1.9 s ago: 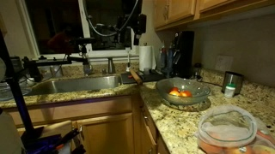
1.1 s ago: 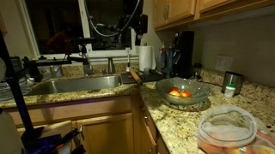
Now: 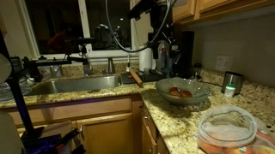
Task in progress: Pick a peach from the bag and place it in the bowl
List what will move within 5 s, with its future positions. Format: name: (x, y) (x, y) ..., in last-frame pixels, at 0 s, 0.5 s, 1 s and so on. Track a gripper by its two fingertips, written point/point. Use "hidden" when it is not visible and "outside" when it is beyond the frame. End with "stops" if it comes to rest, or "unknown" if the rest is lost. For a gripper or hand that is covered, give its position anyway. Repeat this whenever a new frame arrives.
gripper: (173, 57)/(157, 58) (200, 66)/(181, 68) (202, 68)/(183, 69) (202, 76)/(184, 75) (205, 86)/(188, 84) (216, 100)/(197, 95) (217, 108)/(200, 100) (221, 115)/(205, 104) (221, 120)/(212, 112) (219, 117)/(217, 116) (217, 119)/(217, 119)

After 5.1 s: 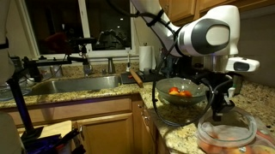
gripper: (217, 120)/(217, 120) (217, 122)/(217, 122) (220, 121)/(220, 121) (218, 122)/(218, 122) (223, 129)/(223, 129) (229, 137)/(229, 137) (230, 140)/(230, 140) (226, 139)/(226, 139) (224, 140)/(224, 139) (225, 141)/(225, 141) (235, 148)/(235, 148)

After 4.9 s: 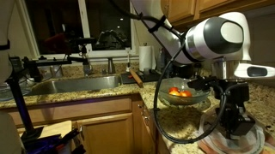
gripper: (233, 147)/(233, 146) (241, 151)/(241, 150) (241, 146)/(241, 145) (241, 141)/(241, 141) (235, 133)/(235, 132) (228, 127)/(228, 126) (227, 134)/(227, 134) (229, 137)/(228, 137) (231, 140)/(231, 139) (232, 140)/(232, 140) (233, 138)/(232, 138)

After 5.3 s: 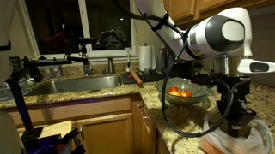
gripper: (234, 136)/(234, 136) (232, 138)/(232, 138) (231, 145)/(231, 145) outside (236, 152)/(236, 152) (235, 146)/(235, 146) (237, 146)/(236, 146) (240, 144)/(240, 144) (242, 146)/(240, 145) (251, 151)/(237, 141) (257, 152)/(232, 135)

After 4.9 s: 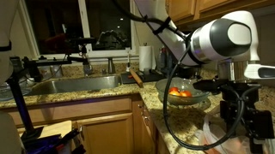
gripper: (256, 152)/(233, 136) (257, 152)/(232, 135) (257, 151)/(232, 134) (253, 143)/(230, 128) (249, 139)/(227, 125) (244, 132)/(224, 119) (243, 135)/(223, 121) (245, 130)/(225, 117) (240, 127)/(222, 114) (238, 131)/(228, 124) (236, 131)/(236, 130)

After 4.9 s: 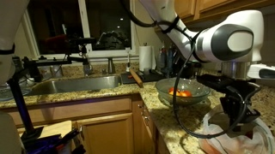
gripper: (237, 131)/(234, 129) (234, 133)/(234, 132) (233, 134)/(233, 134) (242, 141)/(241, 141) (237, 142)/(237, 142) (234, 142)/(234, 141) (235, 144)/(234, 143) (234, 147)/(234, 147) (237, 150)/(231, 144) (240, 152)/(226, 139) (237, 150)/(222, 135)

